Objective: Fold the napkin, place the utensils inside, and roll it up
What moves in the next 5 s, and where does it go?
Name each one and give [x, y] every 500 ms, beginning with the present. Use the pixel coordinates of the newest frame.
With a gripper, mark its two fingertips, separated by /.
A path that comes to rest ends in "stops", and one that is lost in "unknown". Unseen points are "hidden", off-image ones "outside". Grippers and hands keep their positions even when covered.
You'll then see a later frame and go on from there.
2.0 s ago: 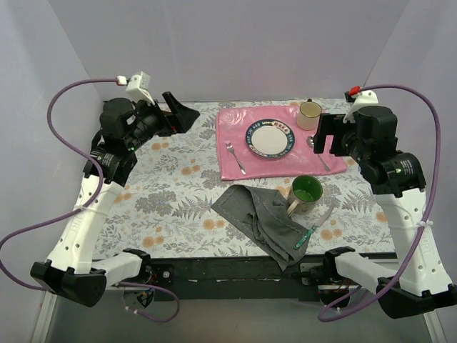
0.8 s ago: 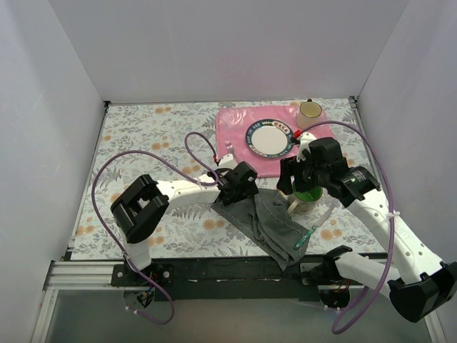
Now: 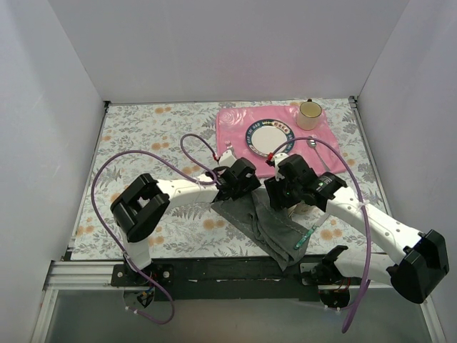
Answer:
gray cloth napkin: [263, 221] [263, 221] [245, 218] [219, 204] [193, 188] [184, 208] [206, 211] [206, 211] [206, 211] [199, 198] [182, 171]
green-handled knife: [315, 227] [315, 227] [310, 228] [300, 229] [294, 229] stops
robot's left gripper: [244, 191]/[258, 183] [248, 189]/[250, 189] [228, 185]/[229, 184] [171, 165]/[172, 164] [136, 162]/[138, 160] [132, 148]/[134, 147] [159, 172]/[186, 165] [195, 215]/[216, 213] [189, 216]/[211, 211] [193, 218]/[197, 217] [161, 148]/[163, 148]
robot's right gripper: [271, 205]/[284, 198] [268, 206]/[287, 197] [264, 214]/[267, 212] [225, 194]/[225, 194] [236, 183]/[236, 183] [207, 208]/[207, 208] [236, 204]/[252, 194] [254, 216]/[267, 208] [257, 224]/[267, 217] [257, 220]/[259, 219] [233, 164]/[233, 164]

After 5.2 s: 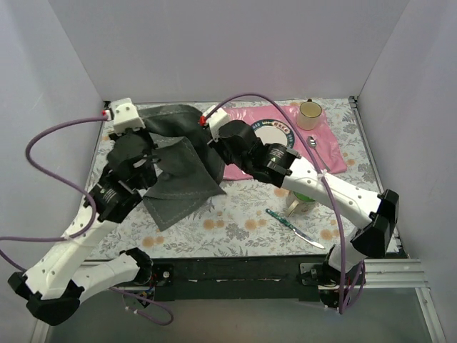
gray cloth napkin: [176, 161] [124, 155] [145, 162] [174, 167] [172, 168] [171, 169] [168, 173] [161, 183] [161, 184] [160, 182] [157, 180]
robot's left gripper: [133, 123]/[135, 122] [12, 96]/[15, 94] [109, 106]/[111, 105] [95, 127]/[116, 121] [113, 148]/[132, 136] [131, 194]/[143, 179] [117, 217]/[121, 199] [105, 210]/[112, 192] [140, 175]/[150, 161] [158, 151]/[166, 139] [150, 147]/[158, 133]
robot's right gripper: [221, 144]/[221, 144] [187, 123]/[187, 123] [197, 97]/[197, 97] [198, 122]/[210, 109] [204, 125]/[220, 113] [207, 194]/[217, 184] [199, 212]/[208, 201] [182, 235]/[191, 222] [215, 180]/[228, 173] [230, 173]/[242, 169] [228, 179]/[240, 174]

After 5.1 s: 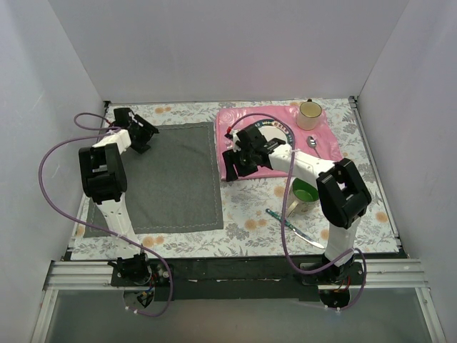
gray cloth napkin: [156, 179] [156, 179] [156, 179] [156, 179] [156, 179] [156, 179] [156, 180] [156, 180] [163, 174] [170, 167] [178, 161]
robot's left gripper: [149, 147]/[158, 133] [196, 166]/[211, 161] [179, 199]/[196, 190] [111, 209]/[117, 191] [92, 236]/[91, 222] [90, 237]/[90, 221] [93, 243]/[92, 229] [92, 233]/[92, 231] [113, 175]/[114, 173] [175, 136]/[176, 135] [189, 122]/[191, 122]
robot's right gripper: [227, 179]/[239, 175] [242, 178]/[256, 173] [241, 200]/[253, 194] [215, 212]/[219, 209] [218, 214]/[222, 211] [218, 208]/[222, 205] [219, 205]/[222, 202] [222, 202]/[226, 199] [230, 192]/[234, 189] [248, 180]/[253, 177] [251, 181]/[256, 179]

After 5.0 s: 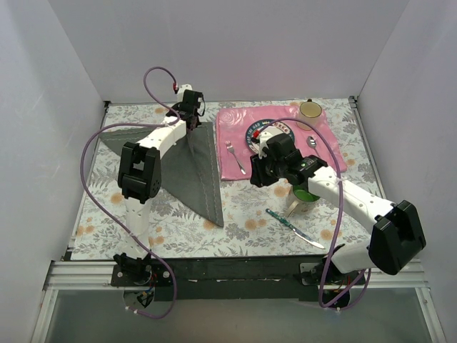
robot's left gripper: [188, 123]/[190, 123] [197, 120]/[198, 120] [201, 121]/[202, 121] [203, 124]/[205, 124] [197, 121]/[214, 119] [184, 150]/[193, 146] [190, 157]/[197, 152] [146, 146]/[150, 141] [131, 135]/[131, 133] [114, 134]/[115, 133] [112, 134]/[117, 128]
robot's right gripper: [251, 181]/[256, 178] [251, 181]/[256, 179] [240, 194]/[248, 190] [230, 203]/[237, 199] [229, 208]/[237, 204] [217, 220]/[225, 215] [223, 223]/[223, 223] [208, 205]/[216, 200] [213, 215]/[215, 214] [213, 216]/[215, 214] [213, 212]/[216, 210]

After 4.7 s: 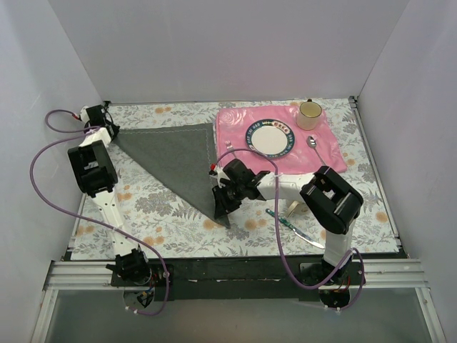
green-handled knife: [294, 229] [294, 229] [294, 229] [294, 229] [294, 229] [294, 229] [294, 229] [284, 228] [267, 224] [262, 222] [262, 222]
robot's left gripper: [114, 134]/[115, 133] [125, 132]/[133, 125] [151, 171]/[157, 165] [169, 155]/[181, 149] [246, 199]/[256, 209] [269, 205]/[271, 222] [278, 209]/[277, 222] [267, 222]/[267, 225] [245, 221]/[245, 225] [242, 190]/[248, 210] [195, 154]/[216, 159]
robot's right gripper: [215, 217]/[217, 216] [209, 204]/[214, 201] [221, 221]/[224, 219] [235, 208]/[250, 203] [284, 160]/[305, 161] [297, 160]/[317, 161] [294, 162]/[313, 162] [292, 162]/[311, 161] [289, 170]/[306, 168] [270, 186]/[288, 179] [241, 199]/[260, 202]

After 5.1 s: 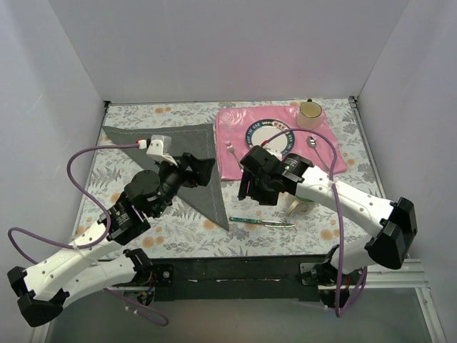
green-handled knife: [262, 222] [262, 222] [262, 222] [262, 222] [262, 225] [260, 222] [235, 199] [244, 197] [241, 192] [240, 189] [234, 179]
robot's left gripper: [193, 155]/[214, 157] [173, 172]/[194, 169] [158, 172]/[180, 170] [159, 172]/[182, 171] [156, 172]/[179, 170] [164, 171]/[188, 167] [166, 174]/[185, 165] [199, 189]/[214, 179] [227, 196]/[235, 193] [228, 204]/[235, 203] [202, 190]/[204, 190]
robot's right gripper: [241, 198]/[259, 202] [239, 211]/[253, 218] [237, 224]/[246, 212] [251, 227]/[253, 218] [251, 224]/[251, 222] [250, 220]/[251, 218] [226, 198]/[226, 195] [232, 196]/[232, 194] [236, 197]/[236, 194] [236, 196]/[236, 194] [219, 173]/[226, 165]

